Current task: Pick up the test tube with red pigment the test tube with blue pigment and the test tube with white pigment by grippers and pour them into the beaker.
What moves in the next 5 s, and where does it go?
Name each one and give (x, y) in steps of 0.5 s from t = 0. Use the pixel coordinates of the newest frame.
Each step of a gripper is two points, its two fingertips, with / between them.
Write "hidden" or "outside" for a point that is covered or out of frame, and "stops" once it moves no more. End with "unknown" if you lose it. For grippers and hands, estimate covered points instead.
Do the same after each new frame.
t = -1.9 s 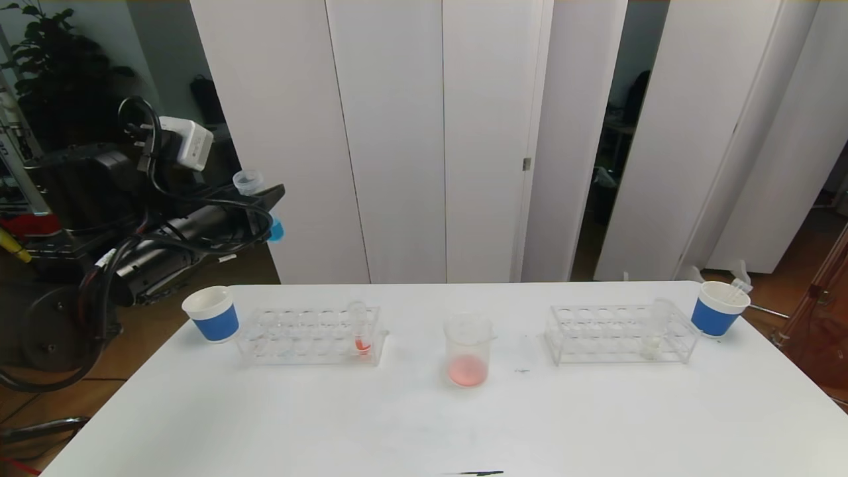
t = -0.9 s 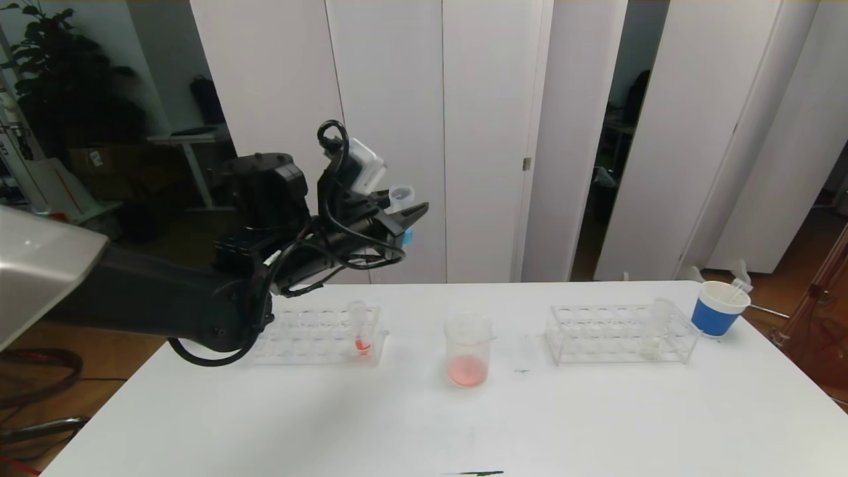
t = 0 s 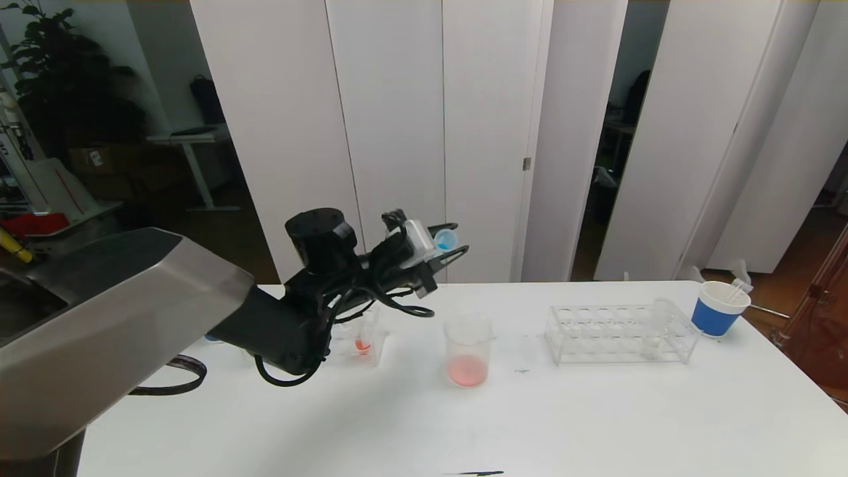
test tube with blue pigment: (444, 240) (446, 248) (447, 255) (449, 262) (448, 260) (449, 258) (450, 256) (451, 253) (453, 250) stops
robot gripper: (457, 225)/(469, 248) (460, 232)/(470, 254) (463, 240)/(471, 260) (466, 246)/(472, 266) (466, 245)/(471, 264) (468, 244)/(472, 262) (470, 242)/(475, 260) (471, 239)/(477, 258) (473, 235)/(478, 255) stops

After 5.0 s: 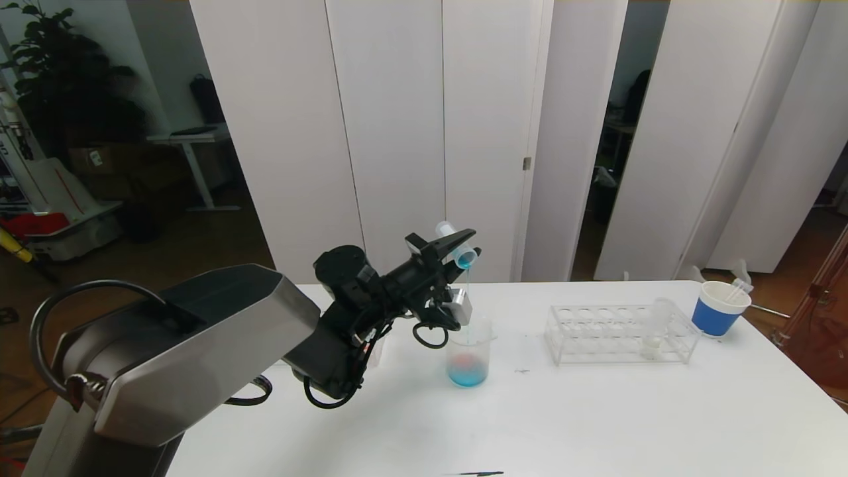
test tube with blue pigment: (454, 245) (454, 245) (454, 244) (449, 244) (440, 245) (431, 245) (407, 254) (386, 259) (320, 239) (252, 217) hidden
robot gripper: (476, 231)/(480, 250) (475, 230)/(479, 250) (475, 230)/(479, 249) (466, 227)/(472, 247) (448, 222)/(458, 241) (430, 216)/(445, 236) (394, 238)/(420, 246) (374, 234)/(401, 235) (307, 207)/(335, 207) (238, 180)/(266, 178) (195, 189)/(222, 186)

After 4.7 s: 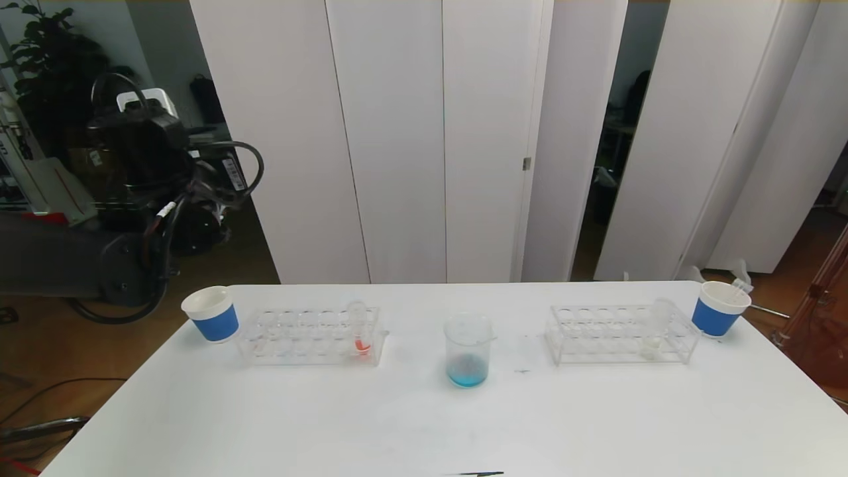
test tube with blue pigment: (220, 207) hidden hidden hidden hidden hidden hidden (200, 311) (203, 310) (207, 307) (211, 305)
robot gripper: (205, 167)/(233, 164) (195, 213)/(221, 209) (204, 247)/(231, 244) (206, 264)/(233, 262) (207, 279)/(235, 276) (193, 277)/(227, 274) (162, 258)/(209, 254) (131, 238)/(190, 233) outside outside outside

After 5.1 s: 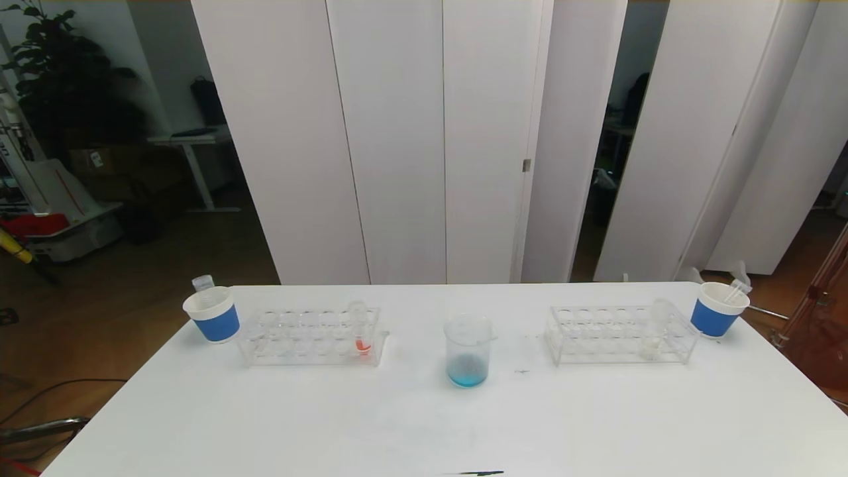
robot gripper: outside outside outside outside outside outside outside outside (0, 257)/(66, 261) (92, 236)/(177, 246) (211, 273)/(288, 287)

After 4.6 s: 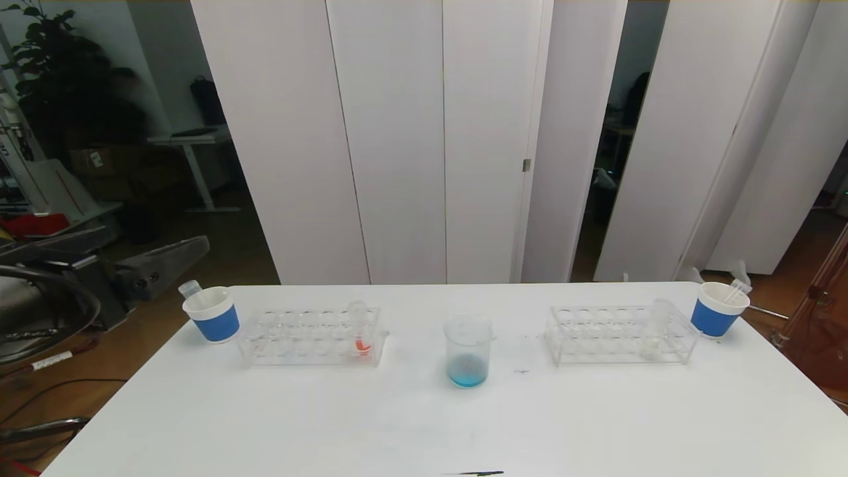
robot gripper: (117, 231)/(207, 242) (235, 284)/(309, 298) (277, 295)/(346, 306) (308, 305)/(370, 312) (322, 312)/(376, 314) (328, 309)/(376, 308) (332, 309)/(373, 307) (339, 310)/(370, 308) (343, 310)/(367, 309) (343, 307)/(367, 306) (338, 294)/(363, 292)

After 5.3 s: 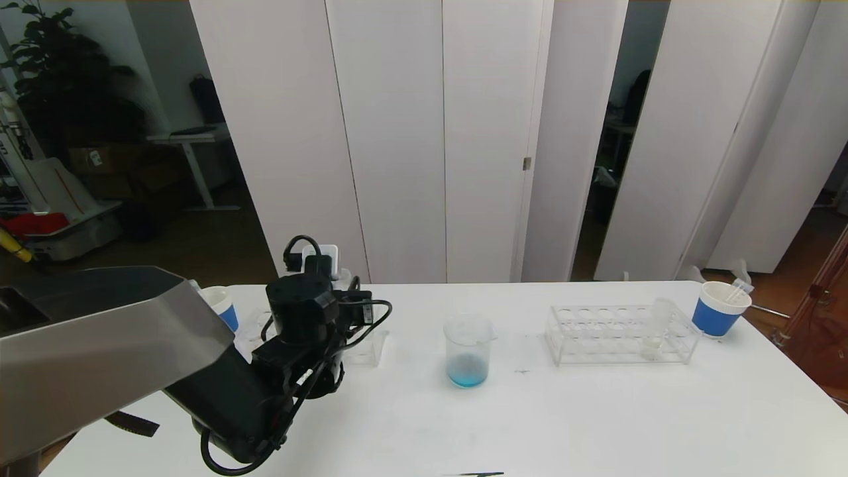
test tube with red pigment: (347, 299) (375, 274) (403, 249) (427, 233) (444, 235) (452, 242) (450, 256) (450, 266) stops
robot gripper: (333, 280)/(358, 278) (361, 253)/(390, 254) (389, 227)/(421, 231) (416, 211)/(449, 218) (441, 214)/(470, 229) (457, 223)/(478, 243) (462, 238)/(472, 260) (466, 253)/(468, 275) (466, 256)/(464, 279) stops

